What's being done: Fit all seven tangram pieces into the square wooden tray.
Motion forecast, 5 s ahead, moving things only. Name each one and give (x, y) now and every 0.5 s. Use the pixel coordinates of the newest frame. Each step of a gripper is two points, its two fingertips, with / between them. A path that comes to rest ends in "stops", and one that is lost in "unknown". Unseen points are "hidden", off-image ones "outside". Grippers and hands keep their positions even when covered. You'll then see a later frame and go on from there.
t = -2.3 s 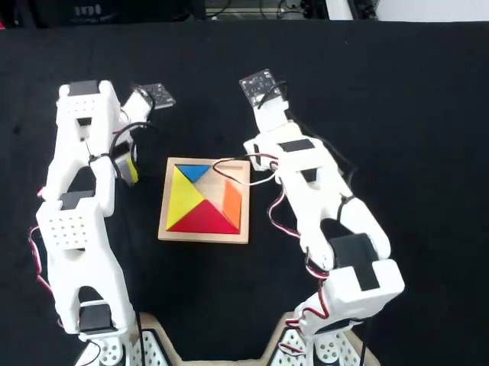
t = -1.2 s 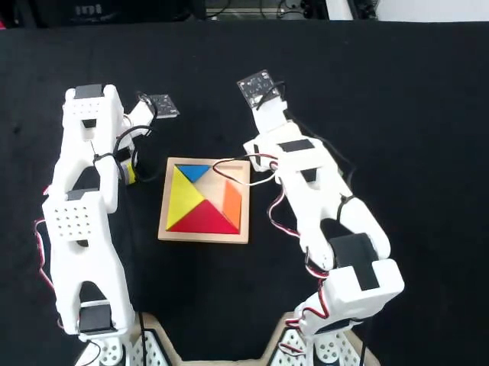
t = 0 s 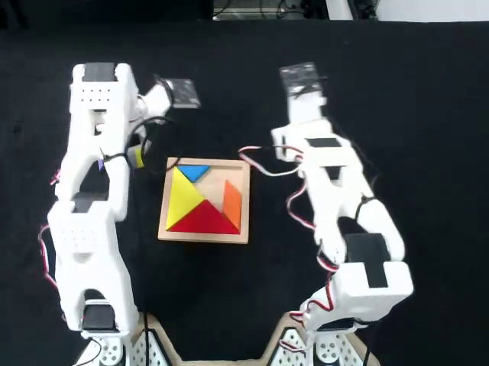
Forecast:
left gripper: (120, 172)/(132, 171) (156, 185)/(166, 188) (192, 197)/(200, 205) (202, 200)/(210, 212) (195, 197)/(206, 213) (163, 177)/(180, 188) (113, 173)/(127, 173) (98, 186)/(111, 181) stops
right gripper: (299, 166)/(308, 165) (307, 165)/(317, 164) (316, 164)/(325, 163) (319, 163)/(329, 163) (319, 163)/(329, 163) (329, 162)/(338, 163) (293, 174)/(302, 173) (257, 194)/(265, 190) (221, 211)/(229, 205) (210, 216)/(217, 210) (212, 218)/(219, 212)

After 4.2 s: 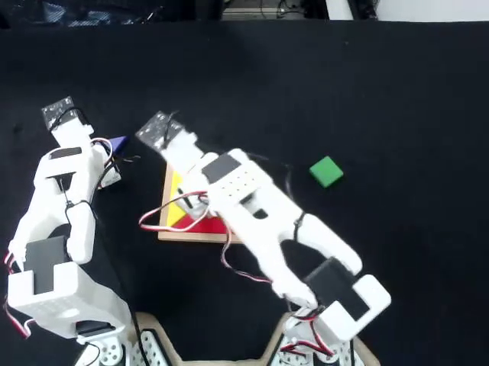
right gripper: (209, 216)/(216, 210) (211, 217)/(218, 211) (212, 218)/(220, 212) (215, 210)/(222, 205) (221, 202)/(228, 197) (224, 200)/(232, 195) (218, 206)/(226, 200) (218, 207)/(226, 202) (220, 214)/(228, 209) (213, 218)/(221, 212) (210, 222)/(218, 216)

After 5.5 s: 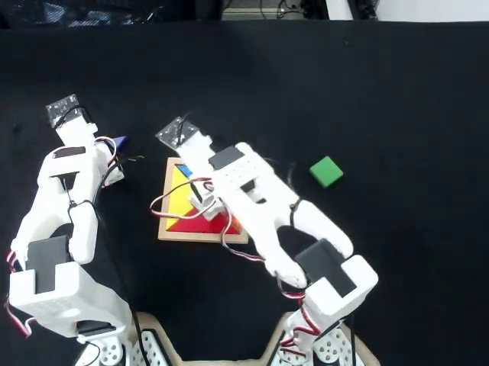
right gripper: (212, 217)/(219, 212) (215, 209)/(222, 204) (214, 206)/(222, 200) (214, 202)/(222, 197) (223, 195)/(231, 191) (234, 193)/(242, 189) (230, 199)/(239, 195) (261, 190)/(271, 186) (301, 176)/(313, 173) (316, 173)/(340, 166) (316, 174)/(344, 166)

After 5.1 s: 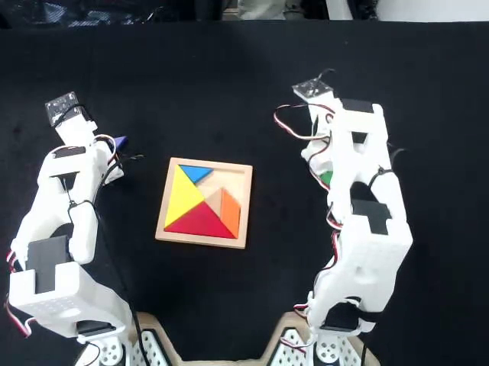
green square: (326, 172) (324, 175) (317, 168) (266, 164) (224, 175) hidden (17, 249) (21, 248) stops
left gripper: (100, 185)/(112, 180) (100, 185)/(112, 180) (100, 185)/(112, 180) (100, 185)/(112, 180) (100, 185)/(112, 180) (100, 185)/(112, 180) (99, 185)/(112, 180) (96, 186)/(112, 178) (68, 181)/(98, 168) (37, 225)/(68, 196) (25, 258)/(50, 225)
right gripper: (316, 175)/(344, 166) (312, 179)/(337, 170) (306, 173)/(329, 163) (256, 170)/(278, 159) (215, 181)/(235, 168) (204, 184)/(216, 176) (210, 184)/(218, 178) (243, 185)/(252, 181) (271, 185)/(280, 182) (281, 185)/(290, 183) (280, 185)/(289, 183)

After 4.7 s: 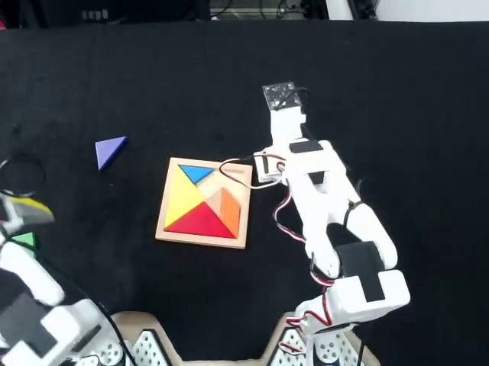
green square: (22, 247) (22, 248) (21, 248) (21, 249) (39, 221) (113, 174) (193, 171) (207, 182) stops
left gripper: (28, 258)/(53, 220) (24, 258)/(47, 228) (20, 258)/(41, 236) (18, 259)/(37, 244) (33, 229)/(55, 216) (102, 175)/(128, 169) (179, 169)/(207, 166) (194, 183)/(220, 174) (195, 185)/(224, 174) (173, 178)/(210, 165) (111, 163)/(149, 146)
right gripper: (280, 185)/(290, 182) (279, 186)/(288, 183) (278, 187)/(287, 184) (277, 188)/(286, 185) (284, 184)/(293, 181) (301, 175)/(310, 174) (310, 172)/(319, 172) (310, 172)/(319, 172) (310, 172)/(319, 172) (310, 172)/(319, 172) (297, 173)/(306, 172)

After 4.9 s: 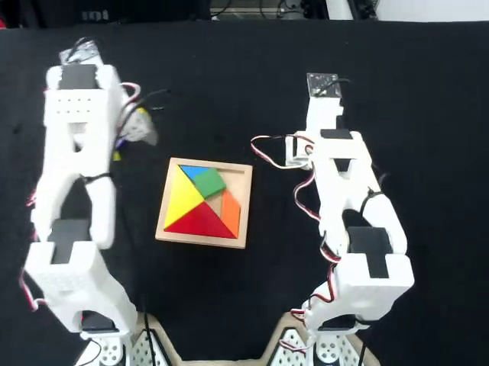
left gripper: (116, 160)/(155, 143) (91, 175)/(124, 154) (81, 182)/(111, 159) (80, 182)/(109, 159) (80, 182)/(108, 159) (77, 184)/(105, 160) (76, 184)/(104, 160) (72, 180)/(104, 160) (61, 166)/(100, 155) (58, 155)/(97, 147) (62, 149)/(97, 142)
right gripper: (310, 172)/(319, 172) (243, 178)/(251, 175) (217, 179)/(225, 174) (219, 175)/(228, 171) (221, 171)/(230, 168) (219, 172)/(227, 168) (215, 178)/(223, 173) (250, 158)/(258, 154) (278, 149)/(287, 147) stops

